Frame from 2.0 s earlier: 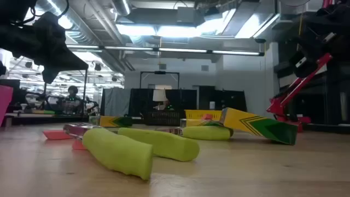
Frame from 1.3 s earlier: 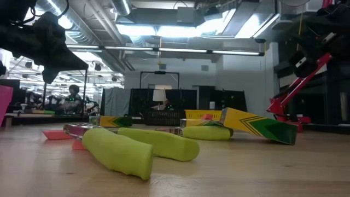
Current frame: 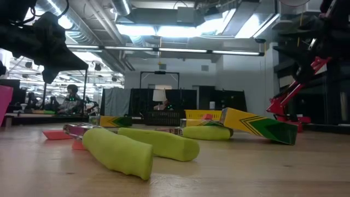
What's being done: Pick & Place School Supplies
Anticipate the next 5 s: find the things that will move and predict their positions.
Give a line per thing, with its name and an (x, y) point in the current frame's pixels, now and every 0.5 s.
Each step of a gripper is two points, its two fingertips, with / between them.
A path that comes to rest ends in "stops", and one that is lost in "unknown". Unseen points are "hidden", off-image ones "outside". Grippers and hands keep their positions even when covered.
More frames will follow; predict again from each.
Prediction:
robot's left gripper: (88, 68)/(88, 68) (89, 67)/(89, 66) (96, 31)/(96, 31) (95, 10)/(95, 9) (99, 69)/(99, 67) (126, 70)/(128, 60) (172, 87)/(177, 71) (198, 100)/(205, 91) (190, 116)/(198, 106) (197, 119)/(205, 108) (200, 117)/(209, 106)
robot's right gripper: (278, 30)/(274, 43) (281, 6)/(275, 20) (279, 9)/(275, 21) outside outside outside (301, 8)/(314, 21) (299, 17)/(313, 30) (291, 46)/(305, 57) (289, 72)/(303, 85) (278, 77)/(291, 88)

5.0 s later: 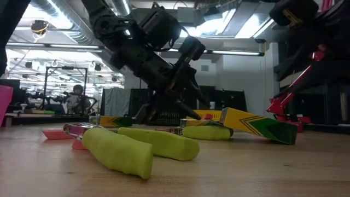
yellow and green crayon box: (259, 126) (261, 127) (264, 127) (265, 127) (265, 127) (254, 121) (226, 106) (199, 91) (148, 65) (48, 33) hidden
robot's left gripper: (200, 117)/(209, 106) (207, 127)/(217, 117) (210, 125)/(219, 115) (213, 131)/(222, 122) (216, 127)/(217, 127) (223, 117)/(223, 117) (215, 99)/(215, 99) (198, 67)/(198, 67) (145, 32)/(145, 32) outside outside
robot's right gripper: (278, 77)/(291, 88) (284, 75)/(297, 87) (286, 75)/(299, 87) (286, 75)/(299, 87) (286, 75)/(299, 87) (282, 72)/(295, 85) (276, 67)/(288, 80) (268, 60)/(280, 73) (260, 51)/(271, 66) (236, 31)/(245, 47) (221, 18)/(228, 34)

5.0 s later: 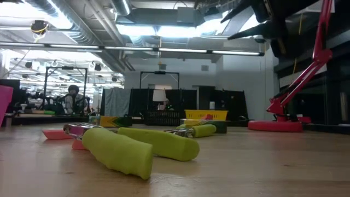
robot's left gripper: outside outside outside outside outside outside outside outside outside (71, 42)/(73, 40) (89, 84)/(97, 81)
robot's right gripper: (221, 18)/(228, 34) (218, 16)/(225, 32) (216, 8)/(223, 24) (217, 3)/(221, 16) (217, 2)/(221, 16) (217, 2)/(221, 16) (217, 2)/(221, 16) (217, 2)/(221, 16) outside/(216, 6) outside outside/(199, 12)

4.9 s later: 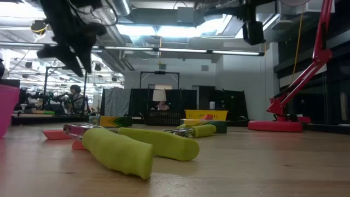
yellow and green crayon box: (111, 122) (111, 122) (111, 122) (111, 122) (113, 122) (115, 122) stops
robot's left gripper: (84, 78)/(91, 75) (102, 95)/(105, 93) (104, 106)/(104, 106) (100, 117)/(100, 117) (102, 123)/(102, 123) (100, 124)/(100, 124) (100, 124)/(100, 124) (99, 121)/(99, 121) (101, 120)/(101, 120) (100, 121)/(100, 121) (98, 126)/(98, 126)
robot's right gripper: outside/(203, 9) (184, 7)/(187, 18) (152, 44)/(156, 53) (141, 52)/(146, 61) (152, 70)/(157, 77) (152, 100)/(156, 105) (155, 102)/(159, 105) (152, 102)/(156, 105) (143, 110)/(146, 112) (140, 113)/(143, 115) (140, 114)/(143, 116)

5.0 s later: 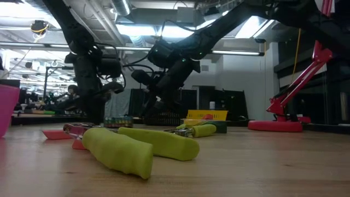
yellow and green crayon box: (118, 123) (118, 123) (113, 121) (98, 76) (87, 52) hidden hidden hidden hidden hidden hidden
robot's left gripper: (98, 126)/(98, 126) (100, 125)/(100, 125) (103, 122)/(103, 122) (86, 75)/(86, 75) (76, 57)/(76, 57) (25, 9)/(25, 9) outside outside (60, 18)/(60, 17) (94, 54)/(94, 54) (131, 78)/(131, 78)
robot's right gripper: (140, 114)/(143, 116) (137, 121)/(140, 124) (125, 118)/(128, 122) (109, 58)/(112, 62) (105, 40)/(108, 44) outside outside outside (147, 24)/(149, 26) (207, 62)/(209, 63) (237, 91)/(239, 93)

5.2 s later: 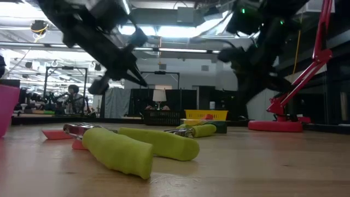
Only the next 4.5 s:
yellow and green crayon box: (204, 126) (204, 126) (204, 126) (204, 126) (202, 126) (202, 126) (202, 126) (202, 125) (211, 118) (220, 111)
robot's left gripper: (147, 87)/(147, 87) (168, 104)/(168, 104) (168, 105)/(169, 105) (169, 104)/(169, 104) (170, 95)/(171, 95) (170, 95)/(170, 95) (170, 95)/(170, 95) (168, 97)/(168, 97) (172, 90)/(173, 89) (188, 67)/(191, 60)
robot's right gripper: (239, 102)/(242, 104) (235, 110)/(237, 112) (215, 99)/(217, 101) (221, 115)/(223, 117) (218, 112)/(221, 114) (226, 118)/(228, 120) (218, 114)/(220, 115) (221, 122)/(224, 124) (230, 128)/(233, 130) (229, 128)/(232, 129)

